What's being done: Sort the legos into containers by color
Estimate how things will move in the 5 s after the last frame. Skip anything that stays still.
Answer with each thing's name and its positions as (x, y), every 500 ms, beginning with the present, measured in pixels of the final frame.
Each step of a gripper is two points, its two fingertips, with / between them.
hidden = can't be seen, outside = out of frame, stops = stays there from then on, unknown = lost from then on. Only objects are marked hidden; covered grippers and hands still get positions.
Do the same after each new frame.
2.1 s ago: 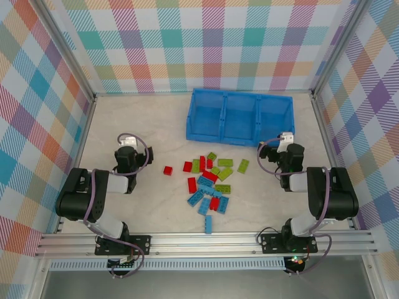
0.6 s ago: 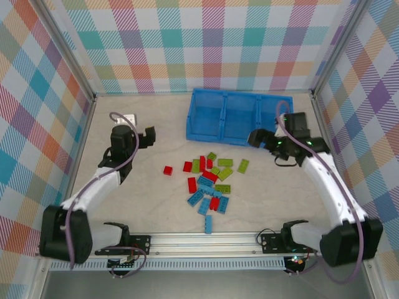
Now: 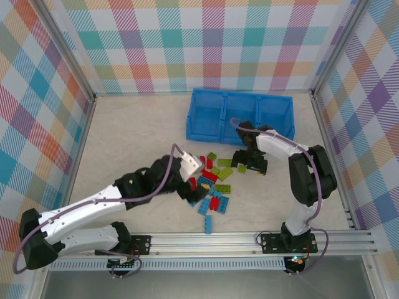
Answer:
green lego brick: (243, 166) (243, 166) hidden hidden (266, 130) hidden (266, 130) stops
robot's left gripper: (191, 167)/(207, 186) (192, 191)/(206, 213) (176, 179)/(195, 193) (157, 165)/(180, 166) (162, 168)/(183, 166) (158, 170)/(175, 165) (163, 168)/(174, 165) (166, 168)/(172, 167) (181, 122)/(187, 120) (203, 108)/(210, 107) (199, 114)/(210, 114)
robot's right gripper: (237, 168)/(257, 173) (244, 168)/(250, 170) (250, 152)/(256, 154) (269, 123)/(275, 126) (266, 118)/(276, 123) (213, 173)/(226, 172) (206, 179)/(220, 178) (205, 176)/(219, 174) (213, 168)/(229, 167) (220, 168)/(236, 169) (223, 174)/(240, 175)

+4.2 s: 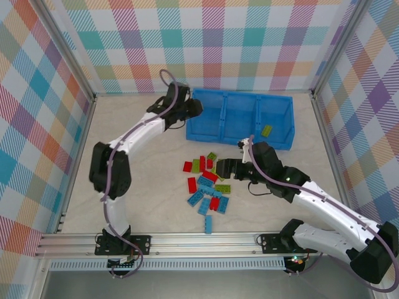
blue lego brick: (223, 204) hidden hidden hidden hidden hidden hidden hidden hidden hidden (243, 136)
robot's left gripper: (194, 109)/(199, 108) (201, 110)/(211, 108) (197, 113)/(209, 114) (167, 149)/(182, 157) (164, 163)/(180, 183) (171, 164)/(184, 185) (170, 160)/(186, 179) (166, 157)/(183, 176) (165, 159)/(182, 178) (179, 180)/(184, 204) (179, 184)/(182, 209)
robot's right gripper: (216, 166)/(232, 166) (222, 170)/(238, 170) (219, 187)/(237, 189) (216, 211)/(231, 211) (218, 209)/(230, 209) (229, 199)/(236, 199) (237, 140)/(244, 141) (234, 132)/(241, 133) (233, 133)/(242, 135) (211, 206)/(223, 206) (201, 227)/(211, 225)

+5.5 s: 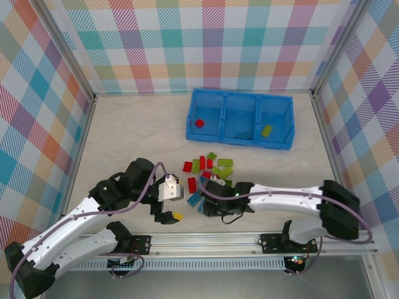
red lego brick: (188, 166) (188, 166) (188, 166) (188, 166) (188, 166) (188, 166) (188, 166) hidden hidden (212, 131) (212, 131)
robot's left gripper: (182, 189)/(182, 215) (179, 172)/(188, 196) (173, 165)/(186, 186) (168, 162)/(185, 179) (174, 164)/(193, 165) (183, 163)/(194, 163) (183, 164)/(191, 164) (182, 165)/(188, 165) (199, 115)/(205, 115) (199, 118)/(209, 118) (190, 117)/(202, 119)
robot's right gripper: (207, 209)/(212, 209) (231, 143)/(235, 144) (234, 126)/(240, 127) (231, 124)/(241, 125) (216, 178)/(232, 173) (219, 186)/(236, 180) (219, 185)/(237, 180) (219, 184)/(237, 179) (222, 178)/(242, 173) (226, 178)/(246, 174) (225, 177)/(247, 175)

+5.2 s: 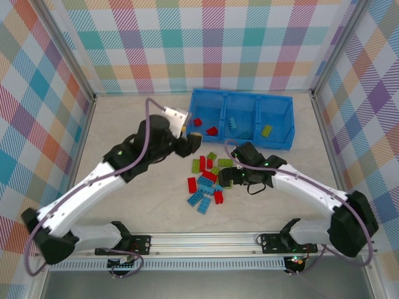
green lego brick: (224, 183) (224, 183) (239, 165) (254, 147) (270, 129) (275, 137) hidden (275, 137) stops
green lego brick: (225, 173) (225, 173) (225, 173) (225, 173) (225, 173) (225, 173) (225, 173) (225, 173) (225, 173) (235, 176) hidden
robot's left gripper: (184, 128)/(198, 135) (168, 170)/(177, 192) (173, 170)/(181, 194) (174, 170)/(182, 195) (179, 173)/(186, 201) (175, 164)/(187, 187) (177, 165)/(187, 190) (179, 172)/(184, 199) (180, 175)/(184, 202) (180, 176)/(184, 203) (178, 166)/(188, 190)
robot's right gripper: (222, 179)/(243, 177) (226, 182)/(233, 182) (232, 182)/(233, 182) (246, 168)/(247, 168) (285, 126)/(285, 126) (281, 120)/(284, 122) (240, 150)/(250, 151) (223, 170)/(237, 175) (223, 169)/(235, 175) (232, 174)/(237, 176) (271, 133)/(277, 136)

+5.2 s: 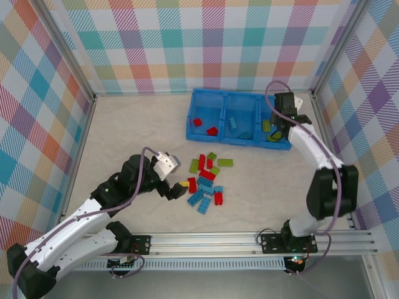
long red lego brick: (201, 162) (201, 162) (201, 162) (201, 162) (201, 162) (201, 160) hidden hidden (211, 114) stops
robot's left gripper: (173, 162)/(187, 182) (163, 155)/(183, 167) (175, 157)/(193, 157) (194, 156)/(205, 158) (197, 160)/(204, 161) (202, 157)/(205, 158) (205, 133)/(208, 134) (205, 111)/(213, 112) (196, 116)/(206, 117) (174, 154)/(190, 176) (178, 174)/(184, 200)
robot's right gripper: (280, 117)/(286, 120) (271, 118)/(281, 122) (240, 141)/(251, 143) (227, 179)/(239, 180) (226, 179)/(238, 180) (226, 179)/(238, 180) (229, 174)/(241, 176) (231, 173)/(244, 175) (229, 173)/(243, 175) (220, 164)/(238, 166) (218, 161)/(235, 162)

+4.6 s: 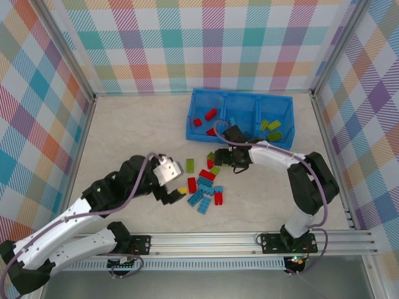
green lego brick: (225, 163) (225, 163) hidden hidden (267, 136) hidden (267, 140) stops
blue lego brick: (195, 198) (195, 198) (195, 198) (195, 198) (195, 198) (195, 198) (195, 198) (195, 198) (195, 198) (206, 184) (212, 175)
robot's left gripper: (173, 163)/(185, 187) (178, 174)/(184, 200) (180, 177)/(184, 204) (181, 175)/(185, 202) (176, 166)/(187, 191) (169, 156)/(186, 173) (180, 179)/(197, 186) (185, 200)/(197, 206) (188, 201)/(195, 206) (191, 200)/(196, 204) (223, 153)/(228, 156)
robot's right gripper: (218, 161)/(236, 163) (217, 162)/(235, 163) (221, 162)/(233, 163) (251, 135)/(263, 140) (266, 125)/(279, 133) (263, 118)/(278, 128) (224, 172)/(239, 172) (226, 176)/(241, 177) (226, 176)/(242, 177) (226, 176)/(242, 177) (238, 163)/(253, 164)

